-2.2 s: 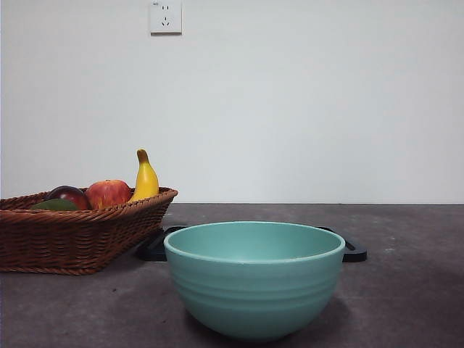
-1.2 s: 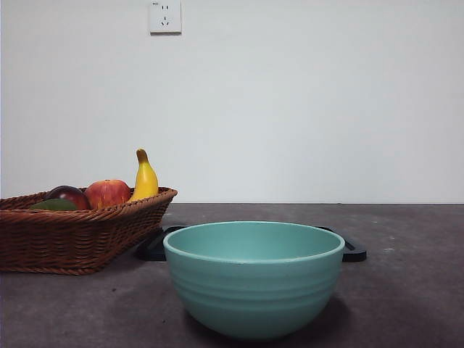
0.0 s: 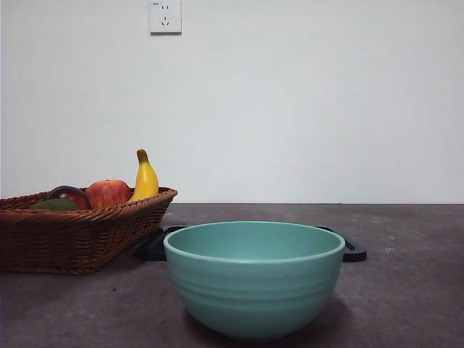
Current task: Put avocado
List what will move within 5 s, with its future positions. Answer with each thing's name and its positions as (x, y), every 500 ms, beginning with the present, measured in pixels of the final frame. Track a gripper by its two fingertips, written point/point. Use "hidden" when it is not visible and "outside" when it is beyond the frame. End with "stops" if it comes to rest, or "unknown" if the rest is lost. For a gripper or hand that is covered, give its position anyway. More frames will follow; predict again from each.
green avocado: (54, 219) (54, 219) (54, 219) (50, 216) (61, 170) (169, 137) (243, 231) (250, 264) stops
left gripper: outside (0, 69)/(16, 52) (21, 172)/(75, 165) (26, 229)/(79, 226) (47, 183)/(95, 179) (162, 153)/(212, 146) (232, 247)/(287, 243) (241, 271)/(298, 269) (215, 145)/(269, 126) (103, 65)/(148, 21) (11, 76)/(34, 1)
right gripper: outside outside outside outside outside outside outside outside outside (457, 50)/(463, 91) (382, 78)/(413, 123)

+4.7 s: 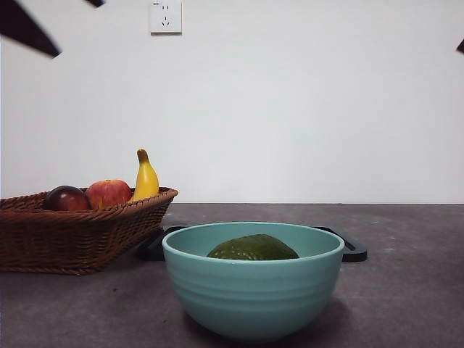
green avocado: (252, 265) (252, 265) (253, 265) (252, 261) (249, 254) (244, 211) (247, 213) stops
teal bowl: (252, 280) (252, 280) (254, 280) (252, 274) (245, 212) (244, 193) (248, 219) stops
left gripper: (58, 56)/(102, 5) (2, 80)/(22, 0) (2, 80)/(22, 0) (2, 80)/(22, 0) (2, 80)/(22, 0) (2, 80)/(22, 0) (2, 80)/(22, 0) (3, 80)/(22, 0) (4, 80)/(22, 0) (8, 66)/(20, 16) (12, 50)/(18, 35)
right gripper: (457, 50)/(463, 91) (361, 101)/(393, 141) (317, 197)/(337, 211) (288, 249)/(299, 248) (279, 194)/(288, 194) (275, 183)/(281, 184) (273, 209)/(286, 210) (287, 112)/(304, 117) (344, 33)/(361, 48) (380, 17)/(393, 33) (391, 17)/(399, 26)

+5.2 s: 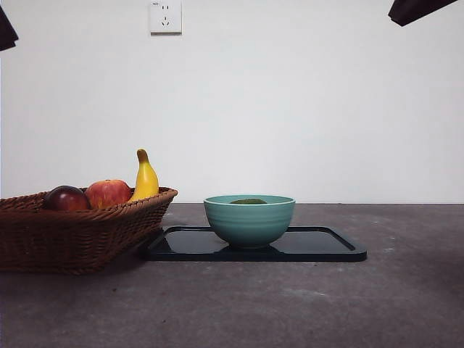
left gripper: (14, 46)/(17, 39) (30, 20)/(36, 15) outside outside outside outside outside outside outside outside outside

